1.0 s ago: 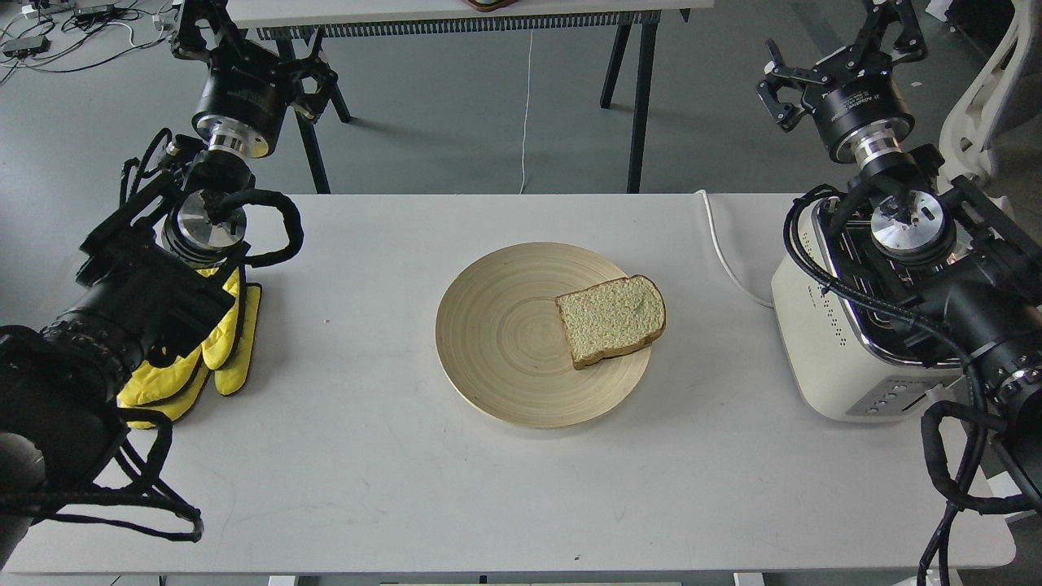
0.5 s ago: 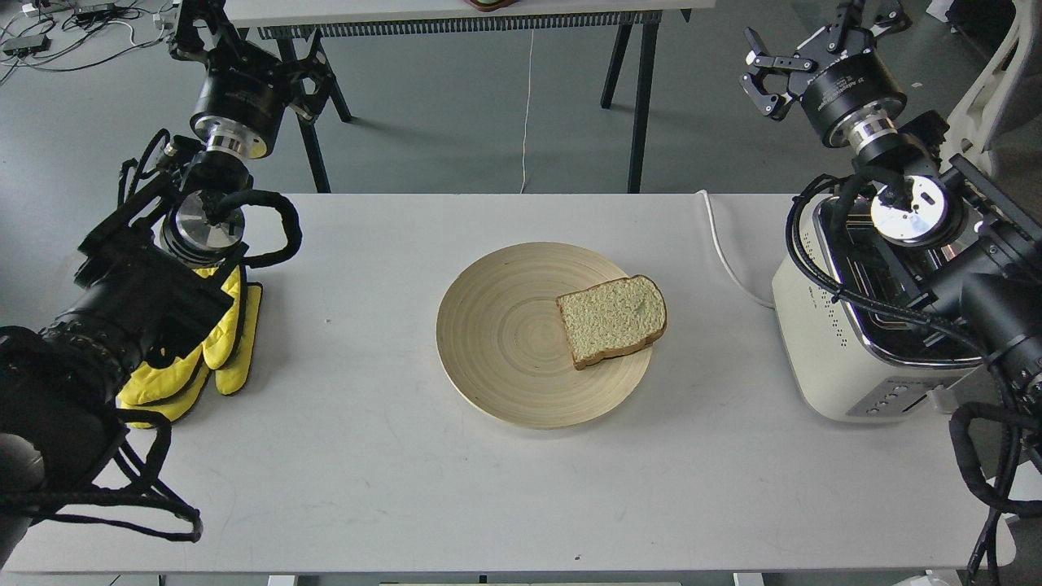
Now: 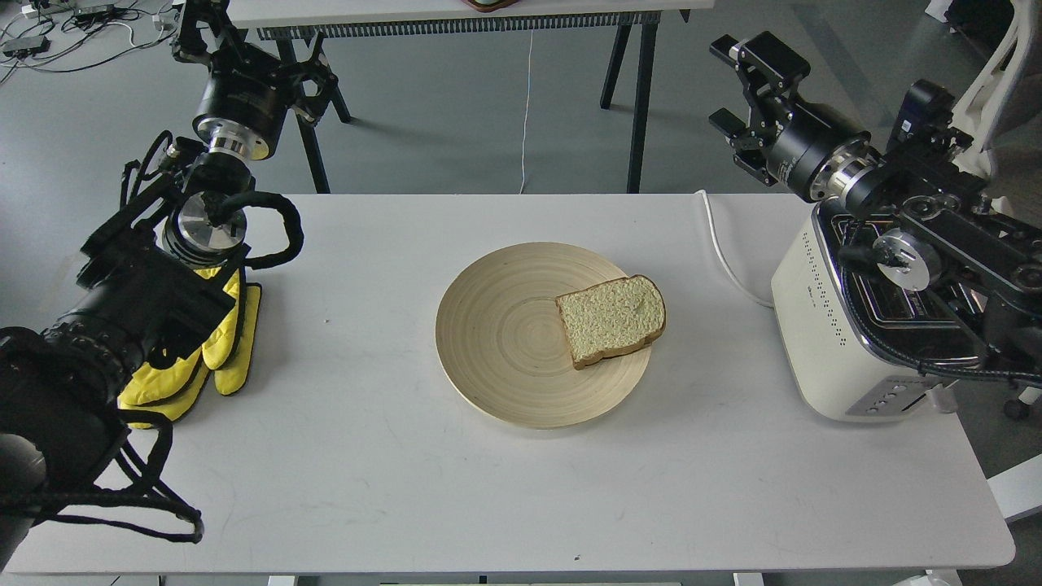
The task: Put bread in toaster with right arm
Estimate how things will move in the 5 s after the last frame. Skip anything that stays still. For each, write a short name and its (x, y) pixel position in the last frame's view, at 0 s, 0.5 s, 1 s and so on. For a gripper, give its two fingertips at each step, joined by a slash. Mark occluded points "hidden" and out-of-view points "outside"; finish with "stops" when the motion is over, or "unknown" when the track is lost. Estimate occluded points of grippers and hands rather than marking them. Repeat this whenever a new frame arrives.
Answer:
slice of bread: (611, 319) (611, 319) (611, 319) (609, 319) (599, 322) (626, 260) (660, 183) (729, 92) (905, 91) (950, 215) (915, 226)
robot's right gripper: (708, 62)/(711, 123) (658, 239)/(694, 258) (641, 270)/(673, 283) (629, 284)/(657, 295) (640, 297)/(645, 299) (643, 297)/(643, 297) (652, 237)/(653, 237) (785, 51)/(785, 51) (979, 38)/(980, 38) (1001, 167)/(1001, 167) (967, 181)/(967, 181)

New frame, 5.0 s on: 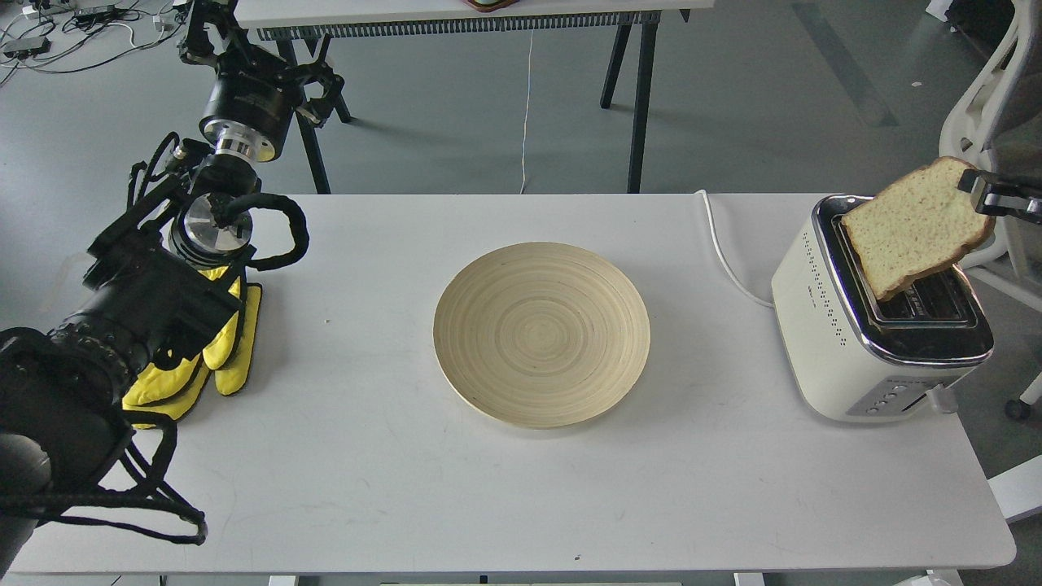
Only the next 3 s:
slice of bread: (915, 226) (909, 233) (913, 238) (923, 250) (910, 256) (897, 263) (889, 267)
robot's right gripper: (967, 181)/(968, 181) (947, 205)/(948, 205) (955, 204)/(956, 204) (975, 208)/(976, 208) (925, 202)/(991, 206) (885, 81)/(936, 117) outside/(820, 37)

